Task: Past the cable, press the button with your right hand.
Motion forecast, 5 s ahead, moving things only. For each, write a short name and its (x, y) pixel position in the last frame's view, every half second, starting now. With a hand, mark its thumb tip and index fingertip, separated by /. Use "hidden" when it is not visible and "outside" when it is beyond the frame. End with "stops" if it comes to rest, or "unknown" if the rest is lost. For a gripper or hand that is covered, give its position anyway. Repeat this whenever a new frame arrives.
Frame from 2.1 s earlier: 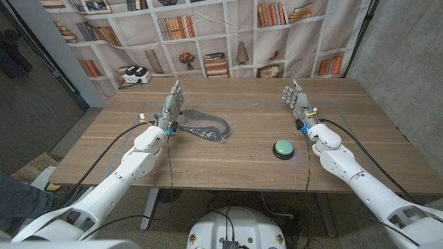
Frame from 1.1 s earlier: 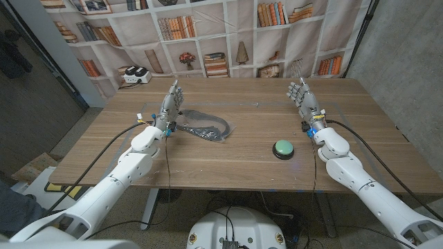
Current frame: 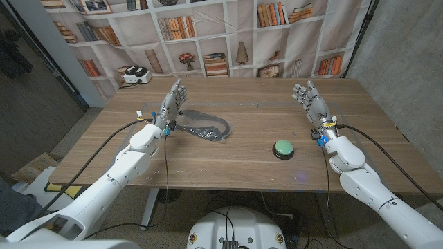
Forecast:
left robot hand: (180, 79)/(184, 86) (182, 79)/(185, 86) (184, 79)/(187, 86) (186, 79)/(189, 86) (187, 78)/(190, 85) (188, 78)/(191, 85) (189, 77)/(192, 84) (189, 77)/(192, 84) (190, 77)/(192, 84) (191, 75)/(194, 82) (192, 75)/(195, 82)
right robot hand: (309, 81)/(296, 85) (311, 83)/(297, 86) (311, 87)/(297, 89) (311, 90)/(297, 91) (310, 94)/(297, 93) (308, 97)/(298, 95) (305, 100)/(299, 97) (303, 109)/(298, 101) (295, 118)/(295, 106) (288, 124)/(292, 109) (282, 130)/(289, 112)

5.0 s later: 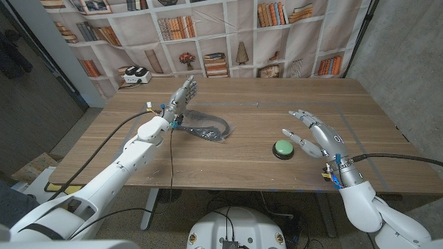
right robot hand: (282, 130)/(289, 112) (279, 134)/(285, 117) (276, 137)/(283, 123) (274, 139)/(280, 125) (273, 142)/(279, 129) (272, 144)/(278, 133) (271, 147)/(277, 137) (271, 150)/(277, 141) (271, 151)/(278, 143) stops

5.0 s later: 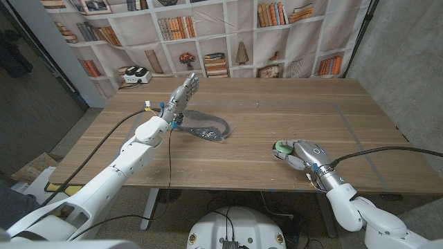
right robot hand: (273, 150)/(278, 144) (273, 150)/(279, 144) (273, 150)/(279, 144) (273, 151)/(280, 145) (273, 149)/(279, 143) (273, 145)/(279, 140) (275, 140)/(280, 135) (278, 132)/(283, 128) (284, 123)/(288, 121) (289, 115)/(291, 115) (294, 106)/(294, 110)

